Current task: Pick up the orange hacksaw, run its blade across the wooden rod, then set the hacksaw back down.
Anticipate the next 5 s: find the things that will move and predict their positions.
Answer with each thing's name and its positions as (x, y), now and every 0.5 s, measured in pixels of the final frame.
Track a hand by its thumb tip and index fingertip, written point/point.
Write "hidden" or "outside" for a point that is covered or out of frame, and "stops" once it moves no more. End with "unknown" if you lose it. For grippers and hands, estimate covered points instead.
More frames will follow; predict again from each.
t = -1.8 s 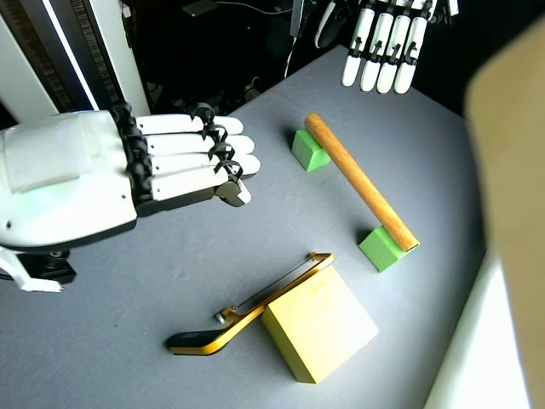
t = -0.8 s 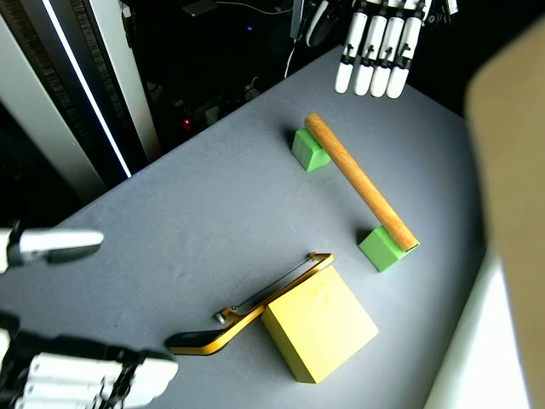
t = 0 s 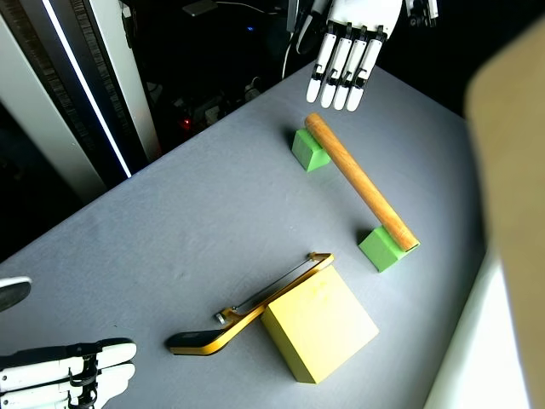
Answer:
orange hacksaw: (245, 309) (245, 309) (245, 309) (245, 309) (245, 309) (245, 309) (245, 309) (245, 309) (245, 308) (237, 289) (225, 287)
left robot hand: (31, 284)/(135, 348) (58, 322)/(148, 384) (102, 332)/(181, 395) (152, 321)/(231, 385) (180, 311)/(258, 375) (199, 295)/(275, 355) (208, 287)/(281, 345) (212, 288)/(285, 345) (220, 302)/(284, 344) (224, 296)/(250, 298) (207, 298)/(230, 296)
right robot hand: (300, 53)/(310, 101) (293, 50)/(309, 101) (290, 47)/(309, 102) (278, 53)/(295, 109) (284, 71)/(307, 124) (284, 71)/(307, 124) (284, 72)/(307, 124) (282, 72)/(306, 125) stops

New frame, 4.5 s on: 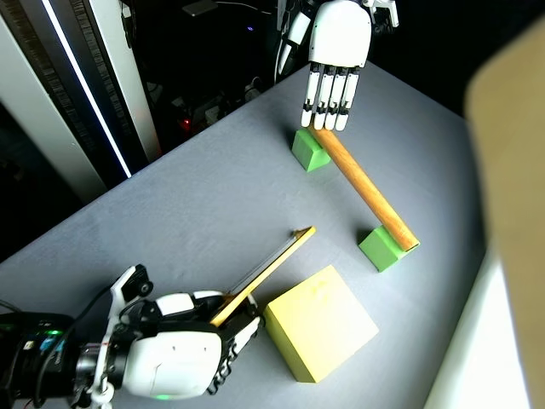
orange hacksaw: (237, 289) (225, 287) (241, 266) (258, 245) (282, 233) (306, 220) (325, 217) (342, 211) (355, 190) (350, 185) (343, 180)
left robot hand: (224, 296)/(250, 298) (207, 298)/(230, 296) (218, 279)/(245, 277) (228, 260)/(260, 258) (256, 241)/(288, 239) (283, 223)/(317, 220) (307, 210)/(341, 207) (329, 197)/(365, 194) (340, 176)/(378, 174) (338, 172)/(370, 171) (333, 170)/(361, 169)

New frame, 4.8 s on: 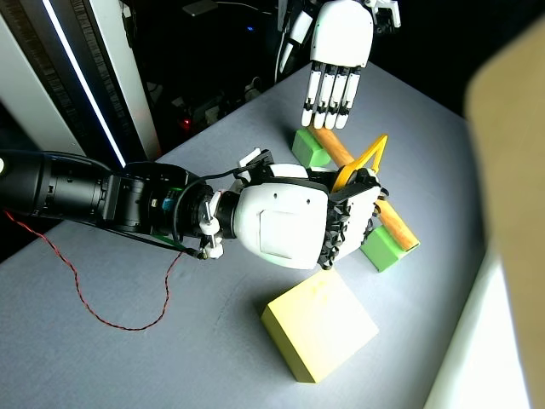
orange hacksaw: (342, 183) (345, 175) (347, 167) (349, 160) (346, 161) (318, 182) (291, 195) (265, 207) (241, 218) (223, 223) (214, 228)
left robot hand: (332, 173)/(361, 170) (335, 167)/(360, 166) (337, 161)/(359, 163) (340, 155)/(360, 158) (336, 155)/(355, 159) (302, 182)/(322, 186) (273, 192)/(293, 196) (243, 201)/(265, 206) (218, 210)/(240, 216) (203, 218)/(220, 225) (192, 219)/(208, 237)

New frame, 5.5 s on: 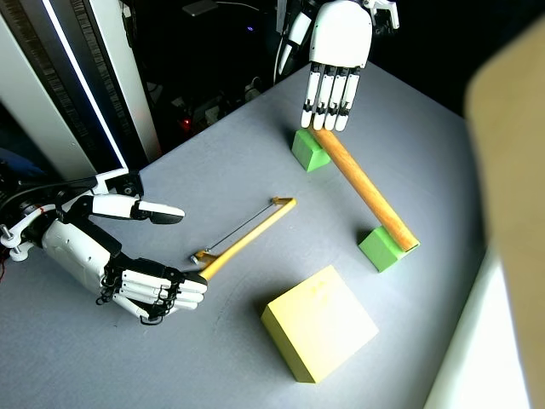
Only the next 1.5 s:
orange hacksaw: (226, 250) (234, 265) stops
left robot hand: (185, 215)/(207, 284) (200, 178)/(229, 288) (213, 120)/(278, 180) (213, 103)/(270, 106)
right robot hand: (280, 72)/(305, 127) (282, 72)/(306, 127) (285, 75)/(312, 127) (293, 61)/(302, 90)

